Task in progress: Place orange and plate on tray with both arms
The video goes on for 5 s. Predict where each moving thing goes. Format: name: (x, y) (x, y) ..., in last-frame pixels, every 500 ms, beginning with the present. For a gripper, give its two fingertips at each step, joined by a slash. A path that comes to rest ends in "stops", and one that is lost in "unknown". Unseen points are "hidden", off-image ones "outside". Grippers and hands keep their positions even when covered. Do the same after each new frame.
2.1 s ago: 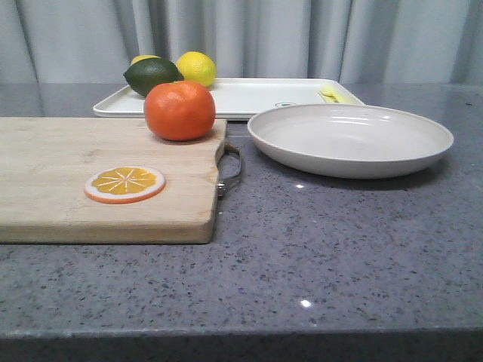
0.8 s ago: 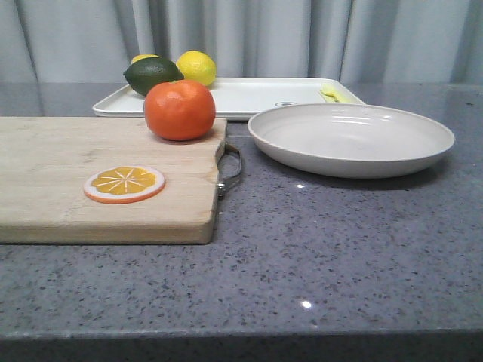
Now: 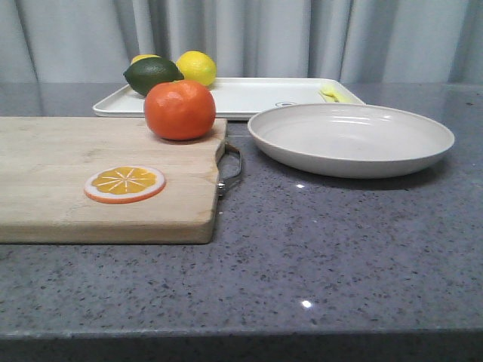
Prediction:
whole orange: (180, 110) (180, 110) (180, 110) (180, 110) (180, 110) (180, 110) (180, 110) (184, 112) (237, 99) (303, 83) (333, 99)
robot's left gripper: outside outside outside outside (145, 3)/(201, 3) (169, 50)/(223, 52) (176, 99)/(229, 105) (184, 109)/(219, 113) (193, 70)/(229, 71) (296, 45)/(339, 45) (339, 89)/(381, 94)

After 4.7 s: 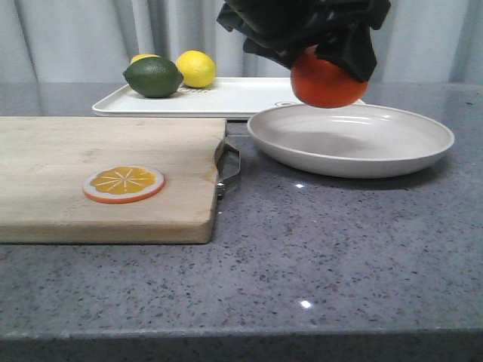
whole orange: (329, 77) (336, 113) (337, 121) stops
robot's left gripper: (326, 69)/(369, 73) (341, 108)/(381, 114) (341, 120)/(381, 128) (332, 125)/(392, 136) outside outside outside stops
robot's right gripper: outside outside outside outside outside outside outside (466, 66)/outside (403, 85)/(452, 97) (389, 129)/(435, 138) (404, 137)/(422, 140)

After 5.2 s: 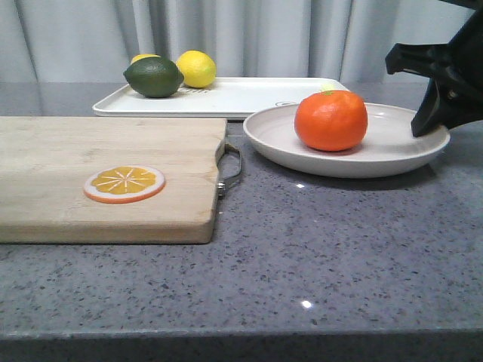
whole orange: (331, 121) (305, 67) (257, 56) (249, 69) (240, 83) (240, 83) (245, 84) stops
round white plate: (346, 140) (330, 80) (285, 63) (274, 77) (263, 91) (263, 91) (267, 92) stops
robot's right gripper: (407, 133)/(413, 134) (394, 67)/(398, 68) (344, 51)/(347, 52) (304, 86)/(306, 87) (313, 90)/(316, 91) (313, 92)/(315, 94) (300, 76)/(327, 89) outside outside outside outside

